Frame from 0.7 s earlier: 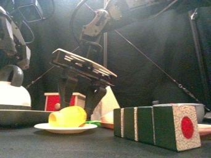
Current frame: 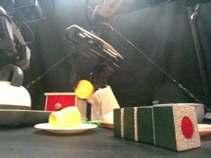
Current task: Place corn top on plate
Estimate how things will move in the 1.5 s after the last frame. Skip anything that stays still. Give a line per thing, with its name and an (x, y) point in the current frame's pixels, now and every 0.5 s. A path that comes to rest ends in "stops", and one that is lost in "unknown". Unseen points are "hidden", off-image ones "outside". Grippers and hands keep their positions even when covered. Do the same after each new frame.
yellow toy corn top: (84, 89) (113, 87) (132, 97) hidden
robot's right gripper: (88, 76) (117, 77) (137, 87) (145, 93)

